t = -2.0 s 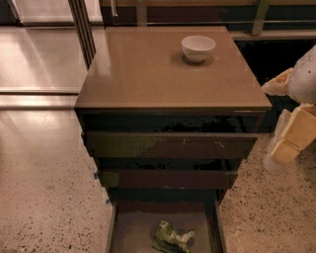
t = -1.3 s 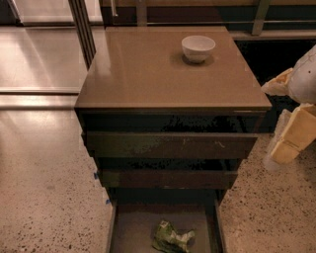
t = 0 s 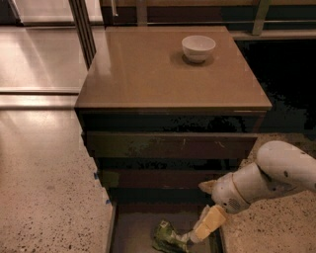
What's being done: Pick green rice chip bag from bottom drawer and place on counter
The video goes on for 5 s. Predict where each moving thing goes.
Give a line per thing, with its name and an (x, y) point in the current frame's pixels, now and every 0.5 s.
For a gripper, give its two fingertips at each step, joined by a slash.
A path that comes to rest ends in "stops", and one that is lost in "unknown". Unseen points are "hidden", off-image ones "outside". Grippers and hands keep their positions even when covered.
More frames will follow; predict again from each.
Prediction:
robot gripper: (193, 239)/(199, 186) (185, 240)/(196, 190) (183, 246)/(194, 197) (182, 251)/(191, 205) (179, 251)/(190, 212) (179, 251)/(190, 216) (180, 251)/(193, 218) (181, 248)/(194, 218) (181, 243)/(194, 218) (180, 240)/(192, 220) (179, 241)/(191, 222)

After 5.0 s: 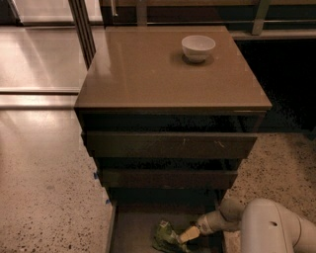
green rice chip bag: (172, 239) (172, 238) (171, 238) (171, 237) (171, 235) (171, 235) (176, 233) (181, 221) (178, 207) (177, 217) (177, 219)
robot gripper: (179, 241)/(191, 222) (178, 240)/(189, 224) (178, 239)/(188, 225) (178, 237)/(186, 227) (178, 234)/(180, 230) (179, 235)/(181, 231) (183, 232)/(184, 227) (186, 221)/(187, 217) (180, 209)/(182, 205) (179, 218)/(180, 214) (179, 219)/(180, 215)

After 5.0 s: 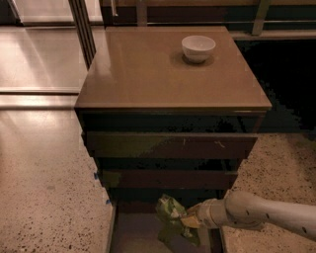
green rice chip bag: (177, 219) (168, 216) (155, 217) (155, 213) (155, 209) (157, 203) (163, 192) (186, 189) (192, 183) (188, 167) (180, 136)
robot gripper: (179, 219)/(180, 215) (169, 217)/(170, 213) (155, 221)/(156, 216) (154, 217)/(156, 212) (153, 213)/(156, 207) (155, 207)/(158, 200) (163, 196)/(167, 188) (190, 195)/(195, 184) (198, 190)/(203, 177) (194, 174)/(200, 160) (185, 142)/(191, 126)

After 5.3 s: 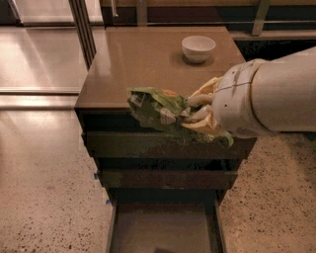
green rice chip bag: (174, 116) (174, 85) (181, 63) (189, 50) (192, 46) (195, 42) (197, 44) (195, 50) (195, 51) (195, 51) (197, 70)
robot gripper: (179, 121)/(185, 103) (178, 88)/(183, 71) (183, 65)/(188, 50) (189, 51)/(194, 38) (192, 47)/(197, 36) (195, 42)/(200, 34) (198, 43)/(202, 36) (196, 49)/(200, 41) (196, 50)/(200, 42) (196, 50)/(200, 42) (193, 61)/(207, 37)

